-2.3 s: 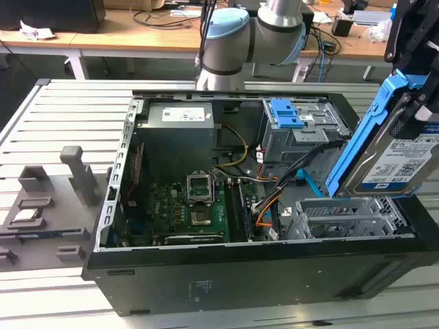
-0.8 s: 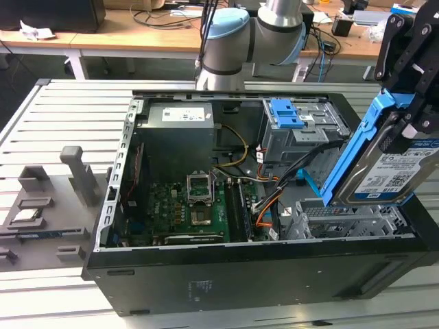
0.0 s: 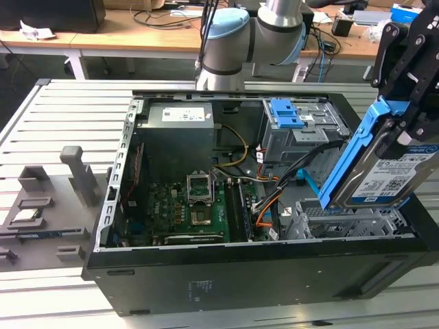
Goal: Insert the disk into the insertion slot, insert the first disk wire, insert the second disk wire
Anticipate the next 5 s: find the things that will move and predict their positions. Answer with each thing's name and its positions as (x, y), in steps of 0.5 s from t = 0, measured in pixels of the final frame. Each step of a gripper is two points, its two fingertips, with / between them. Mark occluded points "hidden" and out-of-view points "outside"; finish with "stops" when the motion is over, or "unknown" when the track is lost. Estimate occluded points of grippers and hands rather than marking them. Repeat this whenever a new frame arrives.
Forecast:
hard disk in blue caddy: (388, 156) (384, 158) (380, 159) (375, 160) (371, 163) (368, 164) (364, 167) (362, 172) (360, 175) (357, 179) (355, 183)
black Robotiq gripper: (388, 157)/(381, 145) (383, 159)/(377, 147) (378, 160)/(372, 148) (373, 161)/(368, 149) (368, 163)/(363, 151) (364, 165)/(359, 153) (359, 169)/(355, 156) (357, 173)/(352, 160) (354, 176)/(350, 164) (352, 179)/(347, 167) (349, 182)/(345, 170)

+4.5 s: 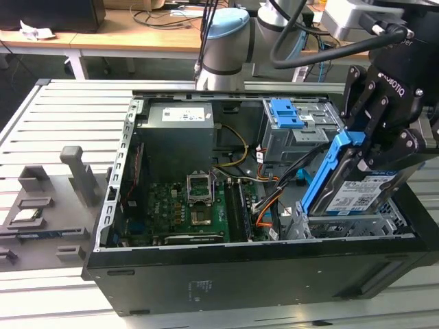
hard disk in blue caddy: (357, 179) (355, 183) (353, 187) (351, 190) (350, 192) (339, 209) (333, 219) stops
black Robotiq gripper: (352, 179)/(347, 167) (349, 182)/(345, 170) (346, 186)/(342, 174) (344, 190)/(340, 177) (344, 191)/(340, 178) (343, 189)/(338, 175) (343, 188)/(337, 174) (342, 187)/(337, 176) (341, 187)/(337, 179) (345, 186)/(342, 180) (353, 185)/(350, 180)

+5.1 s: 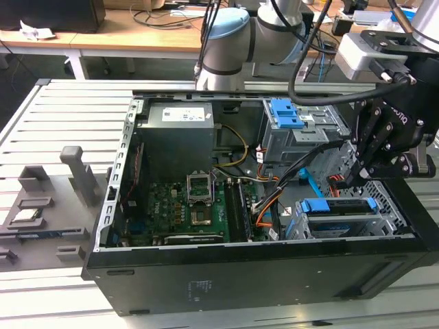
black Robotiq gripper: (355, 185)/(352, 180) (361, 185)/(358, 179) (363, 185)/(360, 179) (363, 185)/(360, 179) (364, 188)/(358, 174) (364, 188)/(356, 170) (361, 183)/(353, 165) (358, 184)/(350, 167) (354, 188)/(347, 171) (350, 192)/(343, 176) (347, 194)/(341, 180)

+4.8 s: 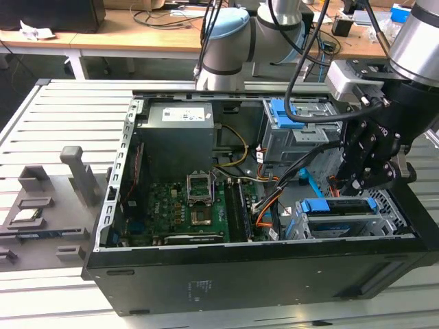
red and orange power cable with black connector: (339, 184) (338, 185) (339, 187) (340, 188) (342, 190) (346, 191) stops
black Robotiq gripper: (348, 195)/(341, 178) (346, 193)/(341, 182) (345, 192)/(342, 186) (346, 195)/(343, 189) (348, 198)/(346, 192) (355, 199)/(353, 193) (356, 200)/(354, 194) stops

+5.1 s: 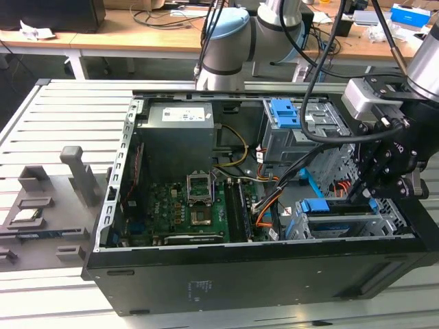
black Robotiq gripper: (355, 204)/(353, 197) (356, 205)/(353, 196) (361, 200)/(357, 190) (366, 191)/(362, 182) (372, 182)/(368, 173) (368, 180)/(364, 171) (362, 180)/(358, 172) (355, 181)/(352, 172) (349, 181)/(346, 172) (334, 182)/(331, 173) (320, 184)/(317, 175)

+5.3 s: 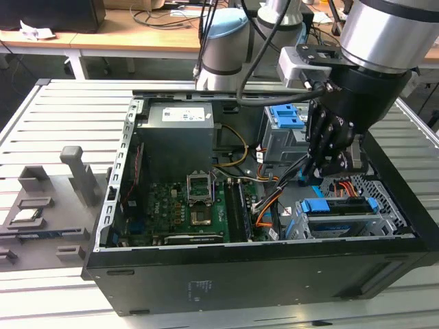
blue SATA data cable: (309, 181) (309, 181) (309, 181) (309, 181) (310, 181) (311, 181) (311, 181) (312, 181) (316, 180) stops
black Robotiq gripper: (311, 184)/(309, 175) (307, 184)/(306, 176) (304, 183)/(302, 176) (303, 183)/(302, 176) (306, 182)/(305, 176) (309, 182)/(308, 175) (312, 181)/(311, 175) (316, 180)/(314, 175) (329, 180)/(327, 174) (334, 182)/(332, 176) (335, 183)/(333, 178)

